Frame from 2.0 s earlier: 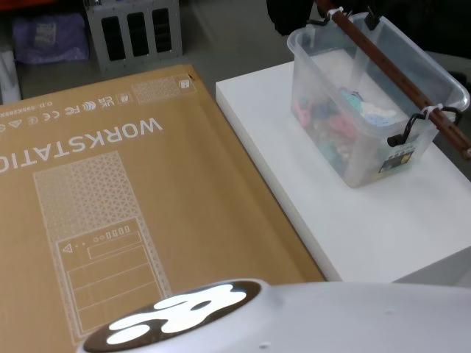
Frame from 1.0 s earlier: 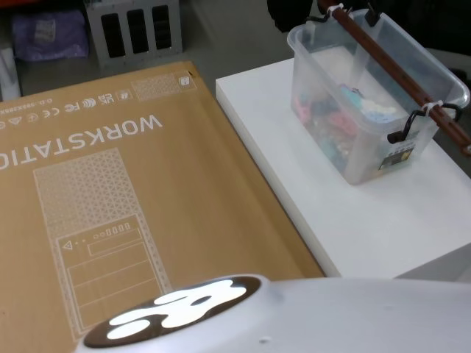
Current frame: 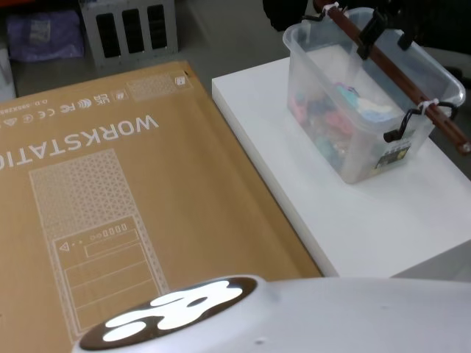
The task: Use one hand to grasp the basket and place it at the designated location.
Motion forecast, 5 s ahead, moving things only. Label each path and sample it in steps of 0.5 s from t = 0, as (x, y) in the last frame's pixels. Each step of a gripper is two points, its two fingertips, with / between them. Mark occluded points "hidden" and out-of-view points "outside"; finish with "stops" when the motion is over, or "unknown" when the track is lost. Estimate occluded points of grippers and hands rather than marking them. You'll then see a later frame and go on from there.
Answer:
clear plastic basket with brown rod handle: (372, 100) (372, 100) (372, 100) (372, 100) (375, 100) (376, 95) (372, 78) (368, 53) (348, 49) (317, 54) (284, 71)
robot's right gripper: (393, 76)/(366, 41) (390, 87)/(363, 55) (390, 90)/(363, 59) (385, 82)/(368, 62) (383, 71)/(377, 63) (384, 69)/(378, 60) (386, 50)/(379, 41) (386, 21)/(378, 12) (364, 17)/(355, 8) (335, 23)/(323, 14) (306, 40)/(293, 33)

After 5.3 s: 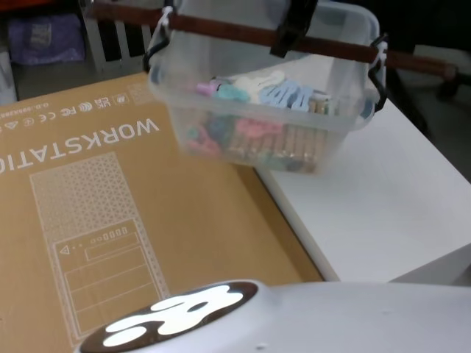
clear plastic basket with brown rod handle: (265, 83) (244, 117) (217, 152) (186, 184) (171, 205) (166, 217) (165, 223) (165, 227) (164, 229) stops
robot's right gripper: (286, 54)/(272, 48) (258, 88)/(242, 85) (235, 128)/(220, 128) (206, 159)/(191, 160) (192, 178)/(177, 179) (182, 199)/(168, 201) (181, 205)/(166, 207) (185, 213)/(171, 215) (188, 218)/(171, 221) (197, 203)/(152, 209) (202, 179)/(142, 182)

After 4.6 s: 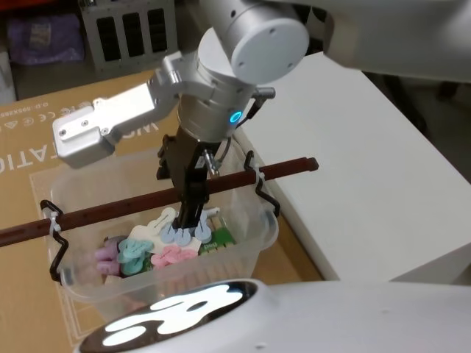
robot's right gripper: (199, 201)/(148, 207) (203, 176)/(142, 178) (204, 168)/(143, 167) (205, 167)/(143, 167) (197, 180)/(136, 183) (195, 196)/(136, 203) (195, 202)/(138, 210) (187, 201)/(143, 207) (174, 200)/(158, 202) (175, 201)/(161, 202) (176, 196)/(161, 197)

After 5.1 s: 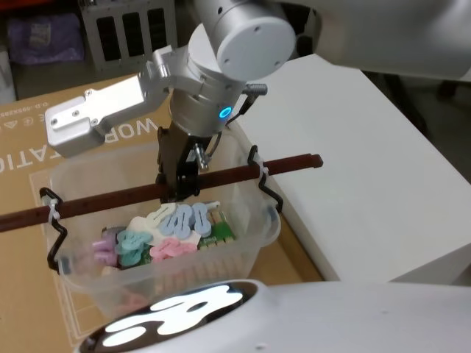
clear plastic basket with brown rod handle: (164, 224) (164, 201) (190, 151) (214, 113) (240, 83) (267, 63) (303, 46) (332, 38) (359, 49) (361, 58) (364, 72)
robot's right gripper: (175, 194)/(160, 195) (177, 172)/(162, 172) (199, 121)/(184, 118) (230, 79)/(216, 73) (250, 53)/(237, 47) (276, 29)/(265, 21) (308, 8)/outside outside (361, 12)/(353, 4) (368, 21)/(361, 11) (370, 32)/(364, 22)

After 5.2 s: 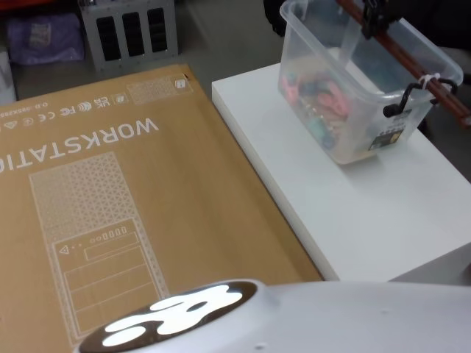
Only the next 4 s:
clear plastic basket with brown rod handle: (366, 77) (370, 89) (370, 95) (370, 96) (371, 97) (373, 101) stops
robot's right gripper: (373, 40)/(367, 30) (378, 51)/(372, 41) (377, 59)/(371, 49) (376, 59)/(370, 50) (377, 64)/(371, 55) (379, 71)/(372, 62) (384, 79)/(365, 54) (391, 70)/(365, 32) (396, 49)/(371, 7)

